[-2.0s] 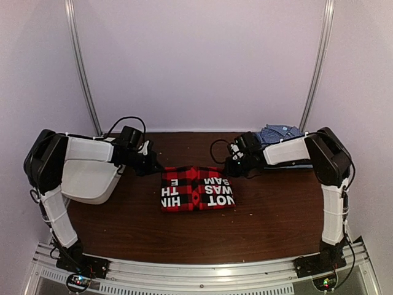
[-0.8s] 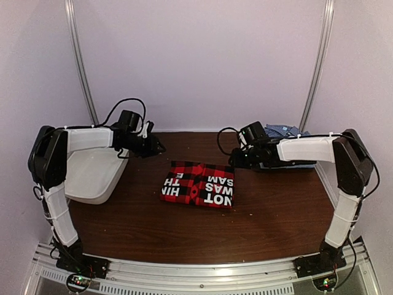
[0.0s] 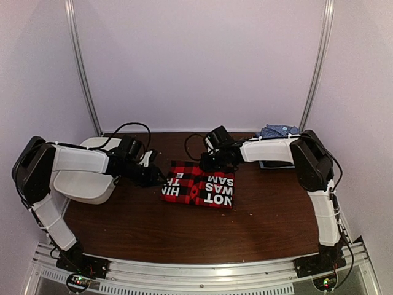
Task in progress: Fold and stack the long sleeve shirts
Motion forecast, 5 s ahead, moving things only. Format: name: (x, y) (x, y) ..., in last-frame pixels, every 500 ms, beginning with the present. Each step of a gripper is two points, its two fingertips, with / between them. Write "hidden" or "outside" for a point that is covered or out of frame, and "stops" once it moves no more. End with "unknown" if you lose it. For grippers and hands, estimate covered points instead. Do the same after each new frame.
red and black plaid shirt: (198, 184) (199, 184) (199, 184) (198, 184) (199, 184) (199, 185) (193, 185) (181, 182) (170, 171) (166, 159) (179, 170)
left gripper: (164, 184)/(168, 181) (166, 185)/(169, 182) (170, 178)/(173, 174) (170, 179)/(172, 176) (170, 182)/(173, 178) (171, 184)/(174, 180) (165, 181)/(167, 176) (156, 169)/(158, 165) (158, 153)/(160, 149) (176, 143)/(177, 140) (202, 158)/(207, 155)
right gripper: (202, 170)/(200, 165) (204, 170)/(203, 166) (220, 183)/(218, 178) (225, 207)/(223, 202) (231, 203)/(229, 197) (237, 199)/(235, 192) (229, 191)/(227, 185) (209, 188)/(208, 183) (185, 185)/(184, 181) (171, 180)/(171, 176) (203, 174)/(201, 169)

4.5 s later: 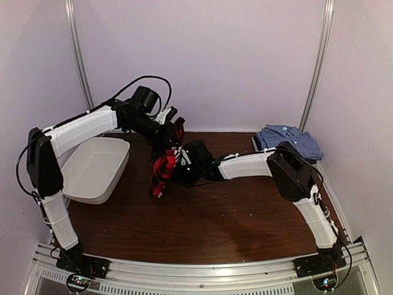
red and black plaid shirt: (166, 160) (180, 171) (194, 182) (195, 182) (195, 182) (196, 190) (195, 204) stops
left gripper: (177, 144)/(179, 141) (204, 159)/(209, 156) (232, 174)/(240, 172) (178, 170)/(186, 164) (168, 188)/(171, 183) (166, 207)/(169, 202) (163, 216)/(166, 211) (161, 208)/(165, 202) (162, 200)/(167, 194) (163, 192)/(168, 188) (161, 187)/(166, 184)
right gripper: (171, 180)/(171, 176) (205, 173)/(204, 168) (240, 166)/(237, 161) (231, 183)/(228, 178) (225, 186)/(224, 182) (229, 202)/(227, 197) (236, 209)/(235, 205) (241, 200)/(238, 196) (244, 187)/(241, 182) (249, 174)/(246, 169) (251, 167)/(248, 163)

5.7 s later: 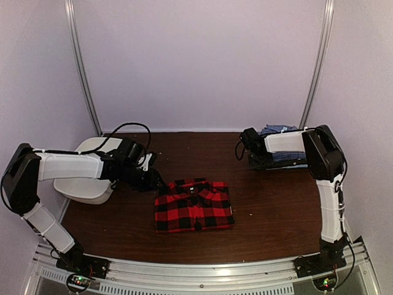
red and black plaid shirt: (194, 206) (194, 206) (194, 206) (194, 206) (194, 206) (194, 206) (194, 206) (194, 206) (194, 206) (194, 206) (194, 197)
stack of folded blue and black shirts: (284, 147) (270, 149) (243, 151) (217, 152) (211, 151) stops
left gripper: (161, 189)/(166, 186) (160, 190)/(166, 186) (159, 190)/(165, 187) (158, 191)/(164, 187) (157, 194)/(162, 190) (155, 199)/(160, 195) (154, 205)/(159, 200) (156, 210)/(159, 205) (161, 211)/(164, 205) (165, 211)/(166, 207) (166, 199)/(167, 195)
right gripper: (254, 169)/(251, 165) (238, 167)/(234, 163) (209, 171)/(206, 166) (190, 173)/(186, 169) (171, 167)/(168, 162) (189, 170)/(185, 166) (209, 182)/(206, 177) (223, 202)/(220, 196) (223, 205)/(222, 200) (222, 203)/(221, 198) (222, 191)/(221, 187)

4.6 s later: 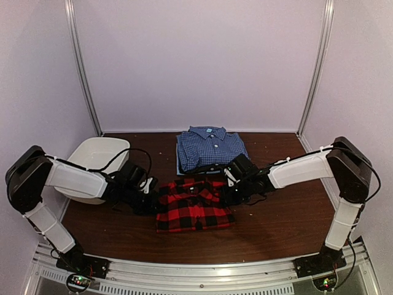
red and black plaid shirt: (194, 206) (194, 195) (199, 164) (213, 141) (213, 142) (212, 144) stops
left gripper: (165, 211)/(167, 207) (166, 195)/(167, 192) (173, 160)/(174, 157) (187, 140)/(188, 136) (188, 140)/(189, 136) (187, 143)/(188, 139) (185, 145)/(187, 141) (185, 149)/(185, 144) (179, 137)/(180, 133) (170, 134)/(172, 130) (167, 134)/(169, 131)
right gripper: (222, 202)/(220, 198) (222, 189)/(221, 184) (225, 160)/(224, 156) (234, 135)/(233, 130) (230, 137)/(228, 133) (222, 143)/(221, 138) (215, 148)/(213, 143) (210, 153)/(208, 148) (209, 183)/(206, 177) (207, 199)/(204, 192) (201, 183)/(198, 177)

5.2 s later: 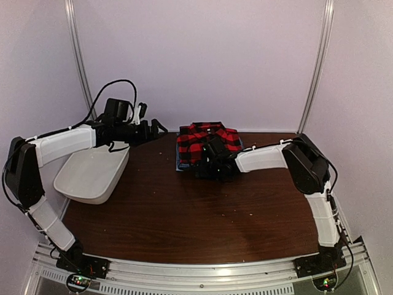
red and black plaid shirt: (209, 144) (210, 134) (211, 130) stops
stack of folded blue and black shirts: (210, 150) (210, 141) stops
left gripper: (165, 135)/(168, 131) (166, 135)/(168, 131) (164, 135)/(167, 131) (162, 136)/(165, 132) (160, 136)/(163, 132) (151, 149)/(154, 141) (139, 166)/(142, 155) (128, 183)/(129, 168) (115, 176)/(114, 158) (110, 178)/(108, 160) (109, 179)/(106, 160)
right gripper: (198, 177)/(196, 170) (199, 163)/(197, 157) (204, 156)/(201, 149) (209, 153)/(207, 146) (215, 150)/(213, 143) (239, 157)/(239, 147) (272, 167)/(274, 155) (303, 178)/(308, 162) (302, 177)/(308, 161) (298, 173)/(303, 156) (296, 172)/(299, 154)

